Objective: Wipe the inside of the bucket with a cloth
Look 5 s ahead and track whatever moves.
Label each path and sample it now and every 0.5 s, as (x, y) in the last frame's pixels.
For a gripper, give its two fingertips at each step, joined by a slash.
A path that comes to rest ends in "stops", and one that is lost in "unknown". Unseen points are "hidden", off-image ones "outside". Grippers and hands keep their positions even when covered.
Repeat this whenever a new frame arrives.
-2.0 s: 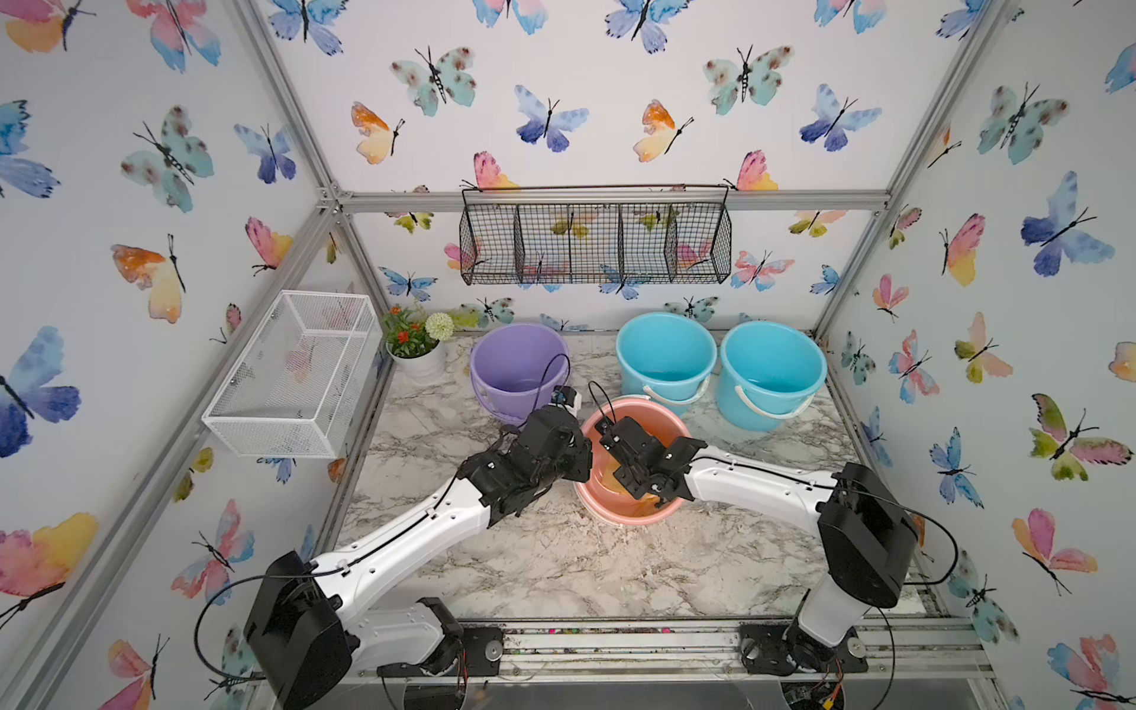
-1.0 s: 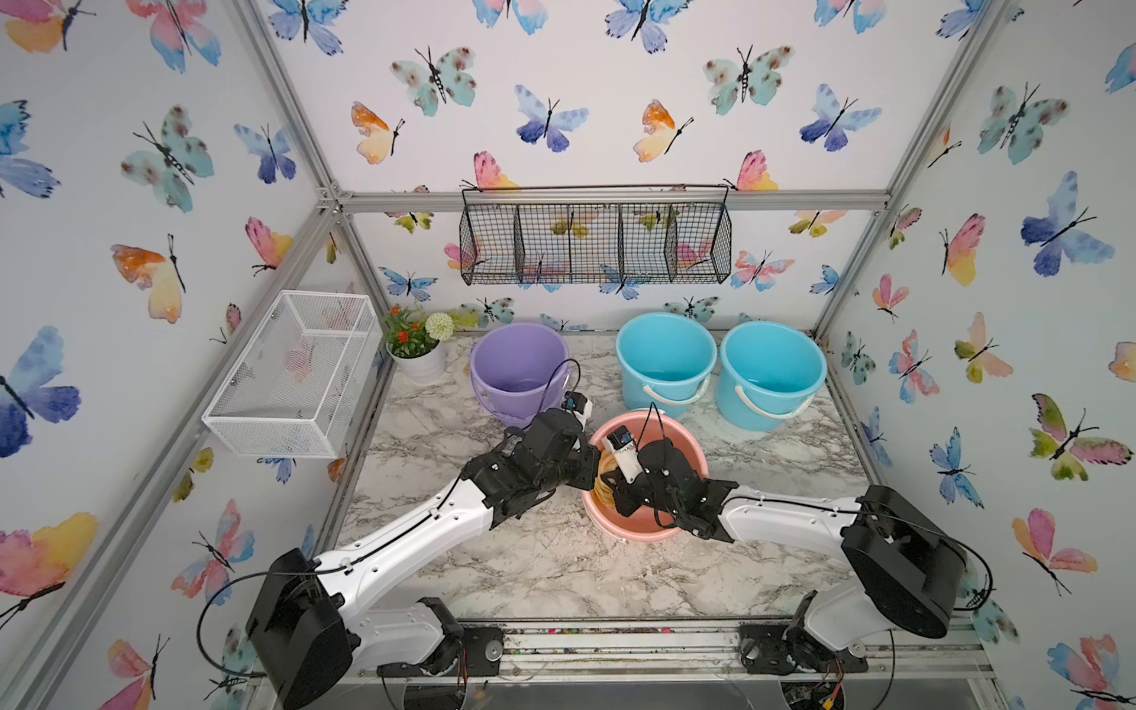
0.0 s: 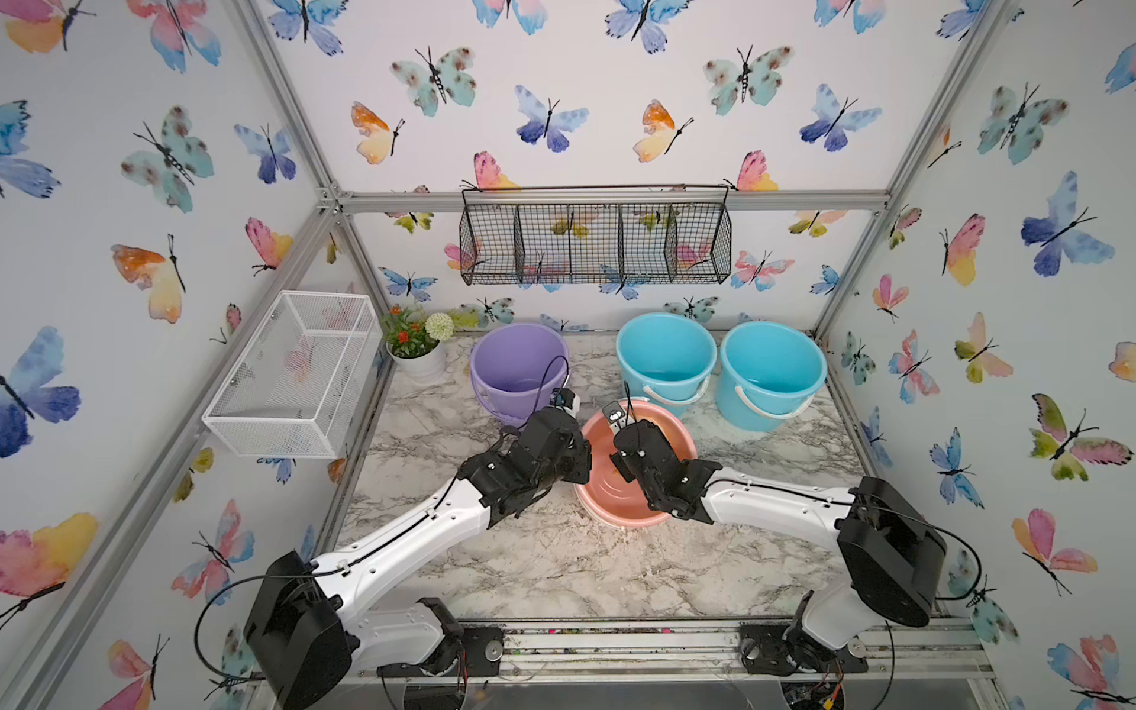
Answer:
yellow cloth: hidden (628, 495) (620, 497) (622, 509) (622, 504) (617, 498) (610, 493) (613, 502) (608, 493) (608, 490) (607, 479)
robot's right gripper: (629, 431)/(630, 431) (631, 478)/(632, 478) (607, 488)/(608, 488) (606, 520)/(606, 520) (602, 516)/(602, 516) (602, 509)/(602, 508) (592, 485)/(592, 485) (592, 505)/(592, 505) (584, 499)/(585, 499) (587, 496)/(587, 497) (590, 464)/(591, 464)

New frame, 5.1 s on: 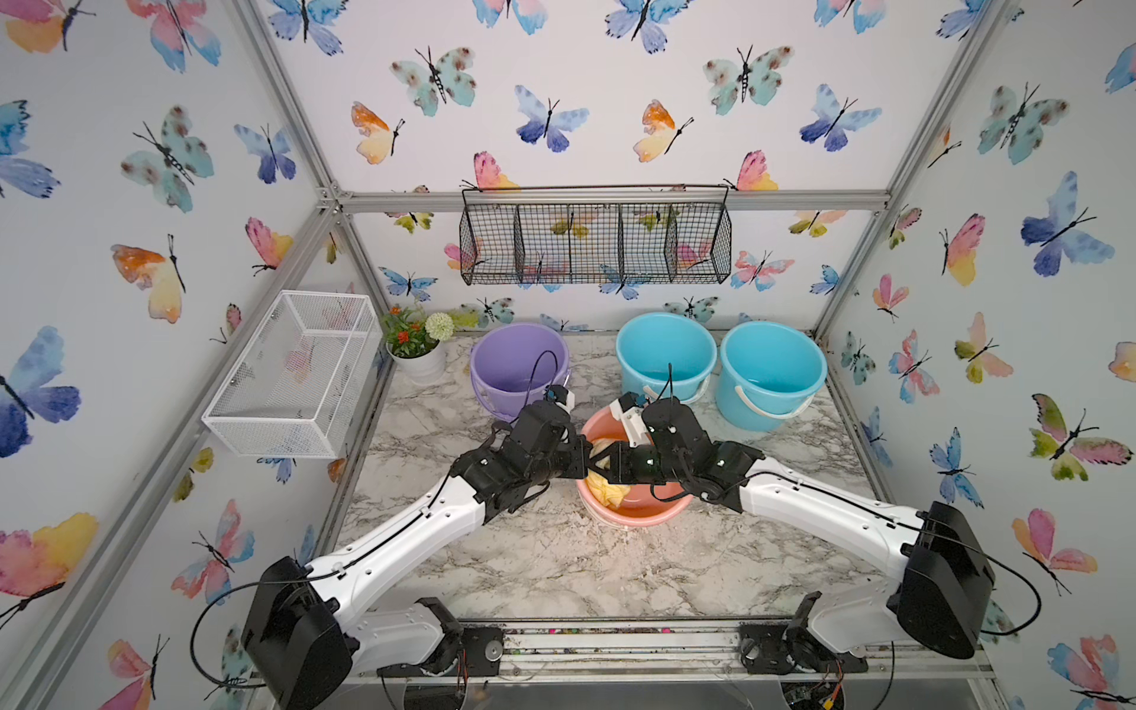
yellow cloth: (607, 476) (612, 483) (618, 497) (611, 492) (613, 494) (617, 500) (607, 490) (614, 497) (638, 500) (639, 503) (624, 501)
robot's right gripper: (590, 463)/(591, 463) (597, 475)/(598, 474) (600, 506)/(600, 506) (594, 504)/(595, 504) (600, 504)/(601, 504) (613, 519)/(613, 518) (592, 504)/(593, 504) (602, 511)/(603, 511) (631, 514)/(632, 514) (643, 521)/(644, 521) (621, 513)/(622, 513)

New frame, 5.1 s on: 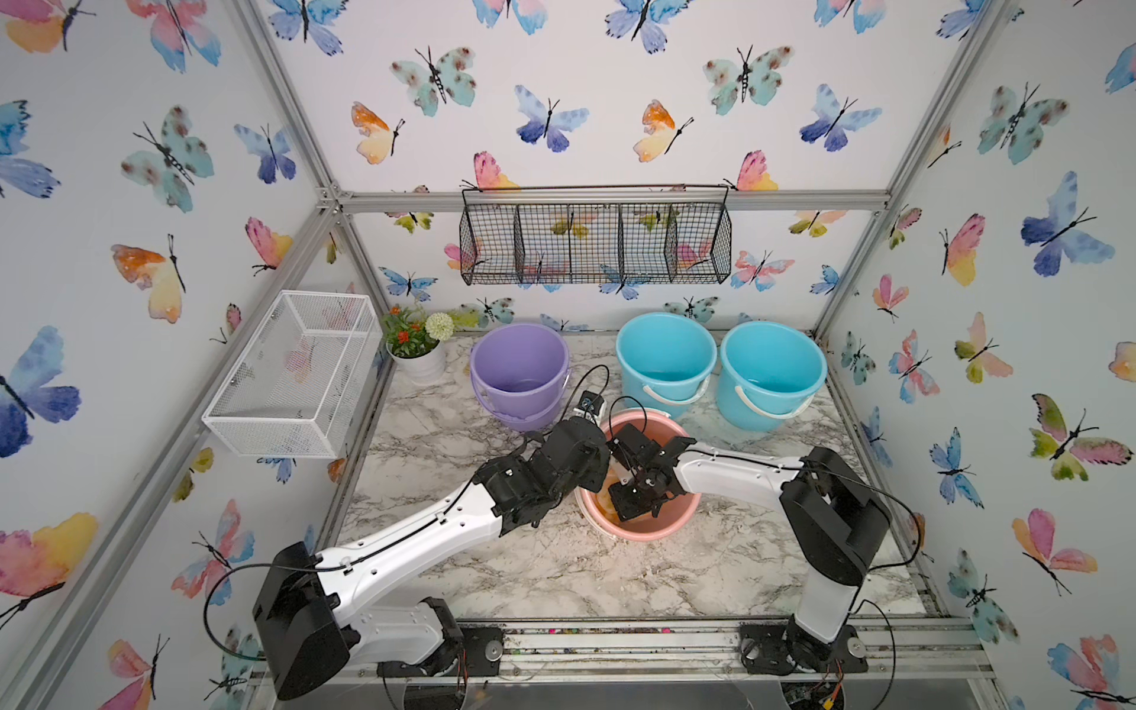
yellow cloth: (621, 501) (635, 495) (650, 493) (643, 502) (640, 497) (643, 466) (641, 466) (630, 473) (631, 484) (638, 461) (652, 465)
robot's right gripper: (620, 512)/(621, 512) (629, 507)/(629, 506) (664, 508)/(664, 508) (645, 515)/(646, 515) (636, 508)/(637, 507) (676, 471)/(676, 471) (675, 476)/(676, 476) (641, 488)/(641, 487) (625, 493)/(625, 492) (653, 456)/(654, 456) (672, 453)/(672, 453)

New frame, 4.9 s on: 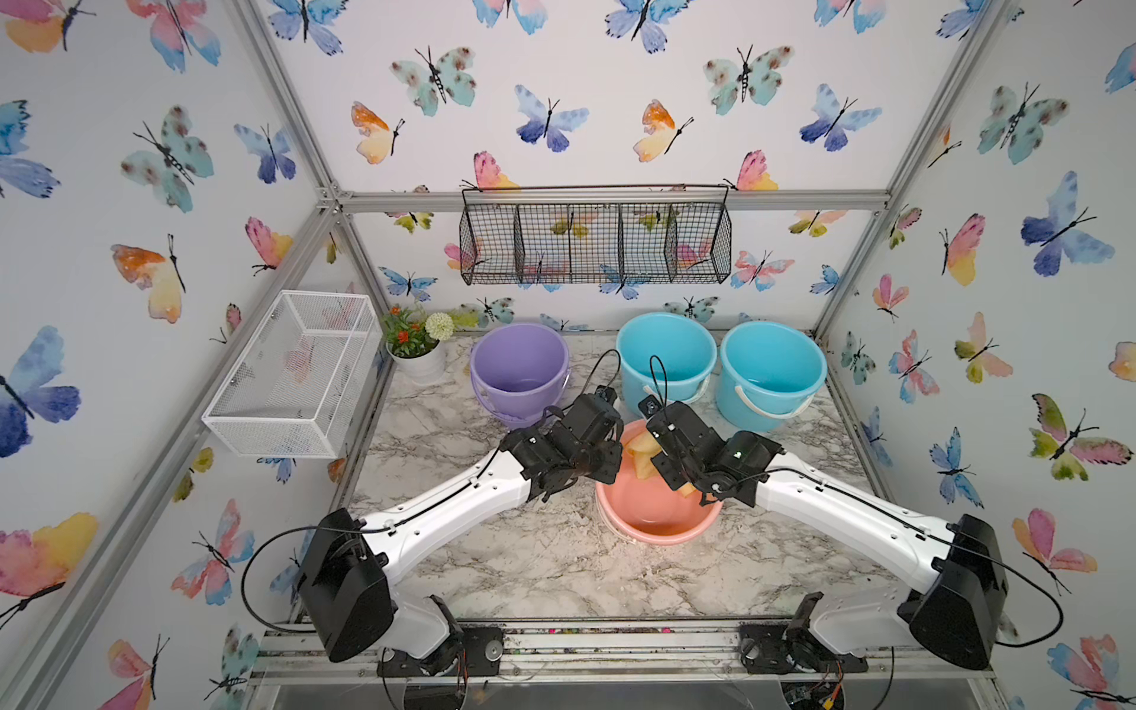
pink bucket: (659, 479) (657, 483) (648, 477) (657, 481) (656, 482) (653, 484) (650, 485) (649, 484) (636, 473) stops
yellow cloth: (653, 460) (648, 486) (637, 497) (648, 488) (635, 468) (624, 468) (621, 493) (624, 505) (622, 500) (618, 480) (612, 480)
robot's right gripper: (672, 446)/(672, 446) (665, 489)/(665, 489) (648, 502)/(648, 502) (655, 493)/(655, 492) (644, 437)/(644, 436) (624, 471)/(625, 471) (615, 482)/(616, 482) (624, 517)/(624, 516) (604, 510)/(604, 509) (607, 478)/(607, 478) (601, 469)/(601, 470)

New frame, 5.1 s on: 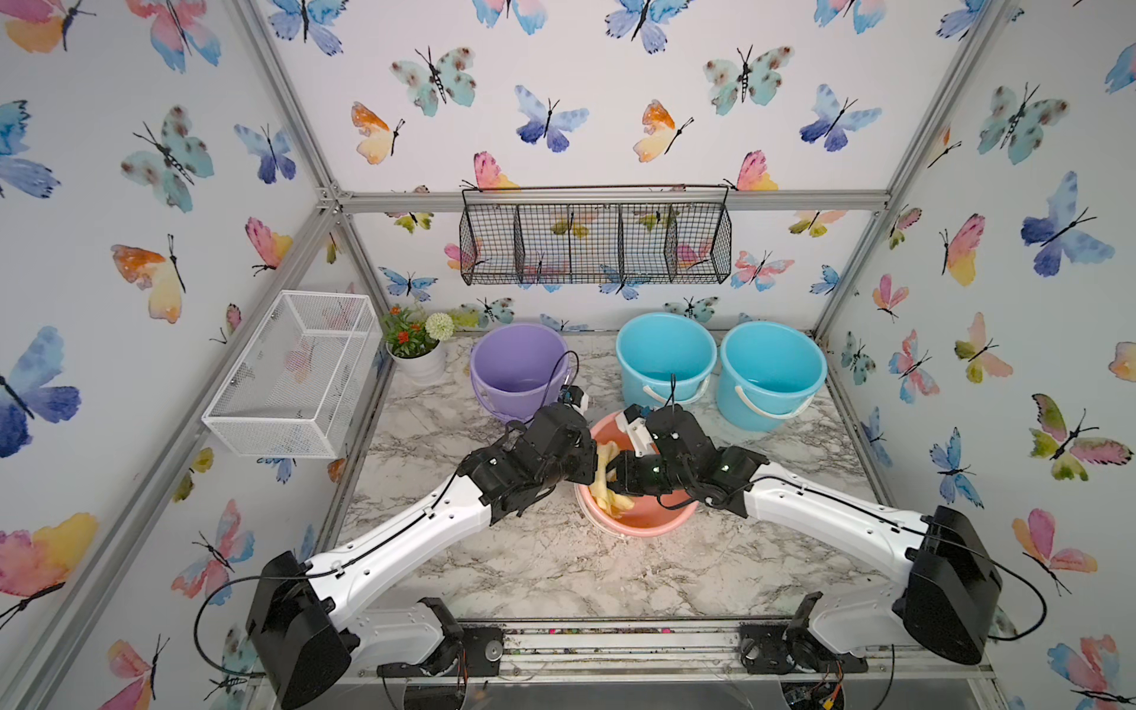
yellow cloth: (611, 481) (647, 485) (640, 461) (617, 447) (615, 483) (641, 501) (650, 473) (620, 451) (612, 476) (624, 501) (647, 469)
robot's right gripper: (595, 479)/(596, 479) (651, 509)/(651, 509) (664, 446)/(664, 446) (611, 431)/(612, 430) (603, 498)/(603, 498) (647, 521)/(647, 520) (674, 457)/(674, 457) (635, 435)/(635, 435) (595, 474)/(596, 474) (631, 530)/(631, 530) (691, 488)/(692, 488)

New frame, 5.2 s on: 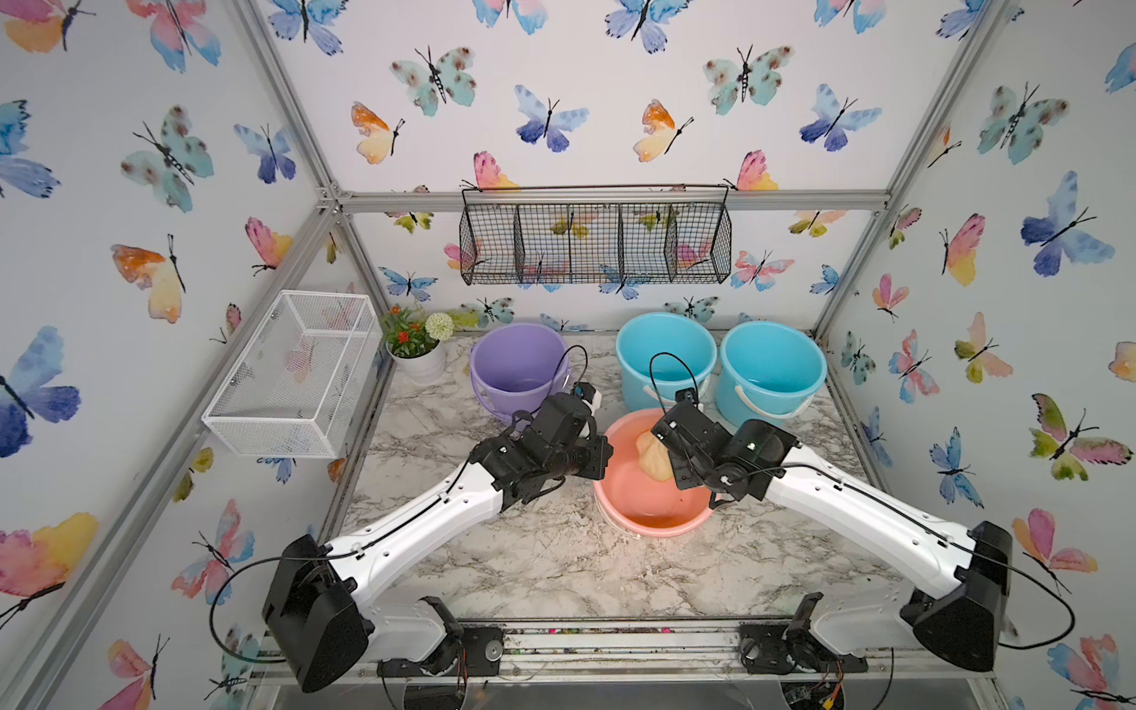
pink bucket: (657, 472) (659, 469) (675, 461) (619, 461) (545, 462) (470, 463) stops
yellow cloth: (657, 456) (641, 446) (709, 380) (727, 365) stops
robot's left gripper: (604, 449)/(607, 449) (610, 446)/(613, 446) (624, 440)/(626, 440) (602, 420)/(604, 420) (481, 439)/(484, 438) (419, 469)/(422, 467) (410, 475)/(413, 472) (409, 475)/(431, 455) (415, 460)/(435, 442) (457, 411)/(475, 396) (462, 356)/(479, 347)
robot's right gripper: (695, 456)/(695, 456) (656, 441)/(657, 441) (710, 371)/(711, 371) (760, 371)/(761, 371) (747, 369)/(748, 369) stops

